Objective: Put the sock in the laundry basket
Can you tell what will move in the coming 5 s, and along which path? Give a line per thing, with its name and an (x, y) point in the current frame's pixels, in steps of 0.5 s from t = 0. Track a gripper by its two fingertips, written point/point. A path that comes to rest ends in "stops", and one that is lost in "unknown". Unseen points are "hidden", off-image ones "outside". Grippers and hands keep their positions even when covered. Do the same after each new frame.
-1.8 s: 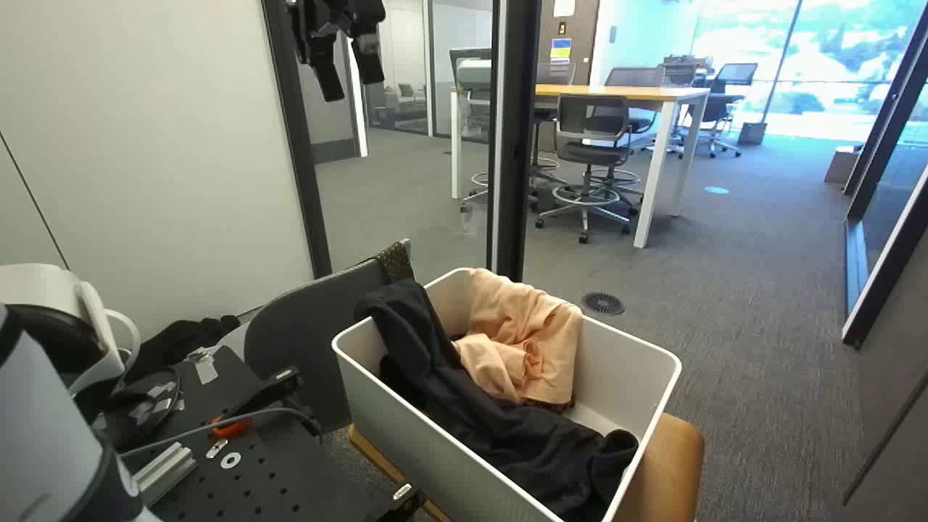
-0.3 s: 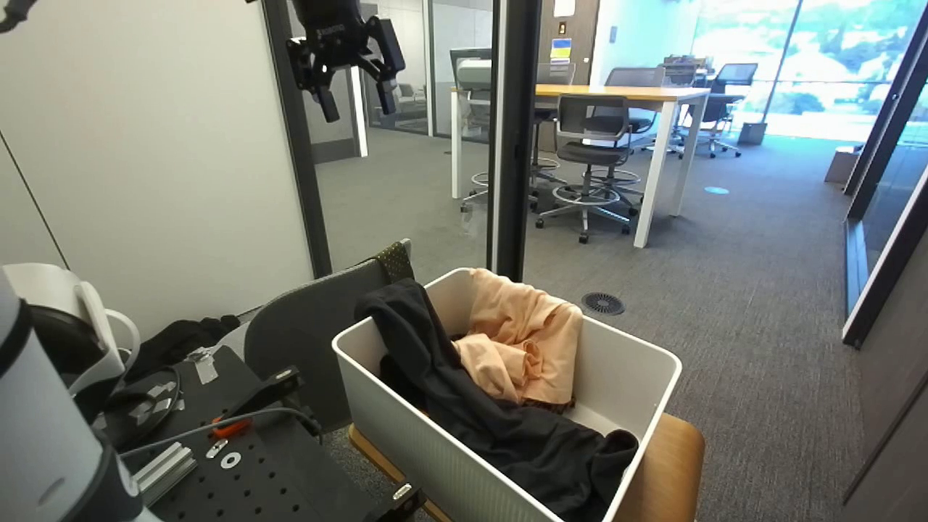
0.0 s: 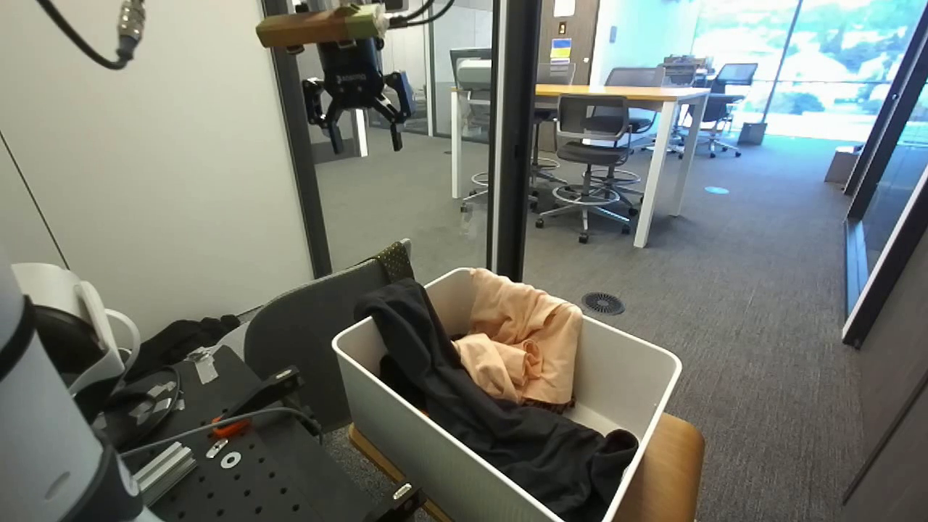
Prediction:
gripper: (396, 152)/(341, 155) (389, 198)/(336, 201) (366, 210)/(320, 216) (355, 226)/(320, 237) (351, 240)/(321, 251) (356, 246)/(329, 259) (363, 256)/(337, 271) (363, 261)/(338, 277) (367, 261)/(342, 278) stops

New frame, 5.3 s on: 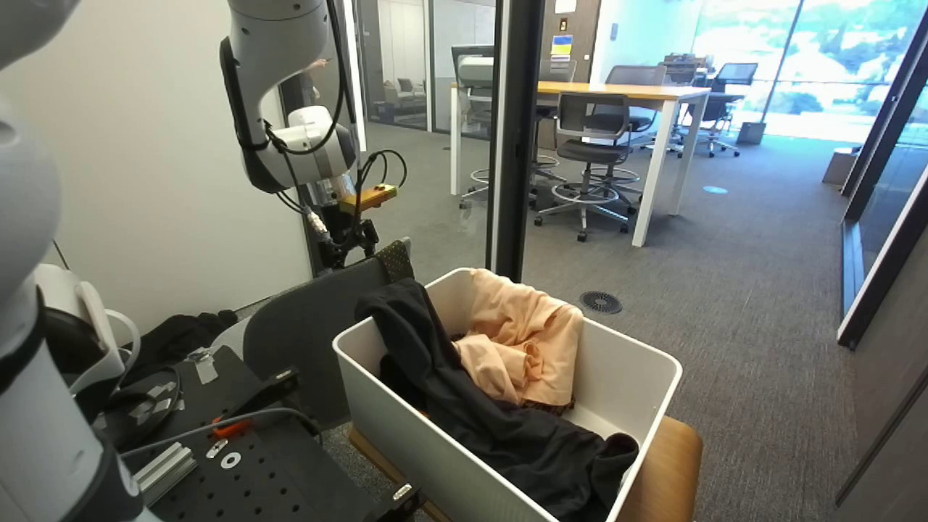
dark green polka-dot sock: (386, 264) (386, 264) (386, 264) (386, 264) (384, 264) (381, 264) (383, 258) (410, 243) (429, 283) (448, 323) (455, 360)
gripper: (372, 266)/(347, 282) (372, 266)/(348, 282) (367, 275)/(357, 282) (364, 278)/(361, 280) (365, 279)/(362, 280) (364, 271)/(361, 272) (378, 243)/(375, 243) (410, 185)/(405, 183) (432, 163)/(426, 161) (453, 244)/(447, 242) (447, 302)/(441, 300)

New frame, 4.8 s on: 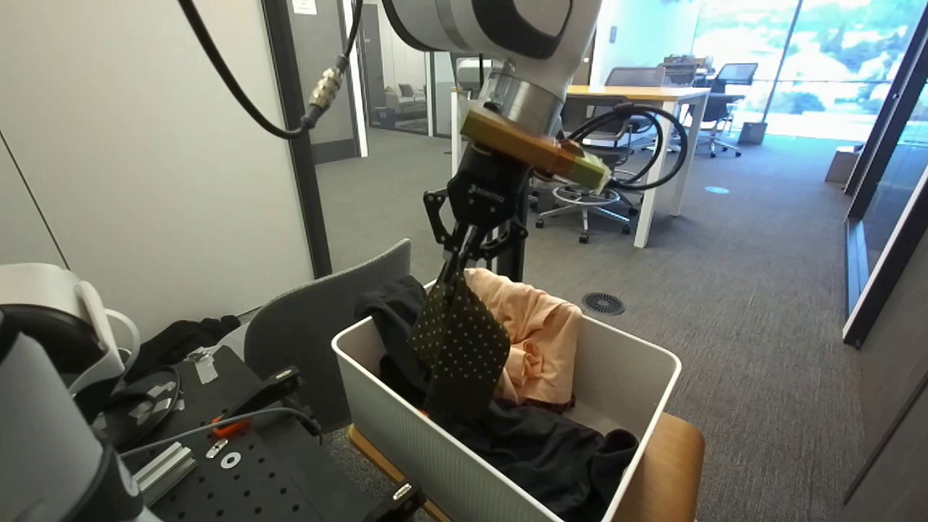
dark green polka-dot sock: (460, 347) (449, 379) (445, 388) stops
gripper: (452, 284)/(446, 282) (439, 323)/(433, 320) (428, 341)/(423, 338) (440, 346)/(419, 335) (464, 344)/(414, 317) (465, 300)/(403, 271) (418, 235)/(354, 217) (349, 149)/(277, 139) (281, 101)/(201, 92) (264, 84)/(183, 75) (262, 81)/(183, 71)

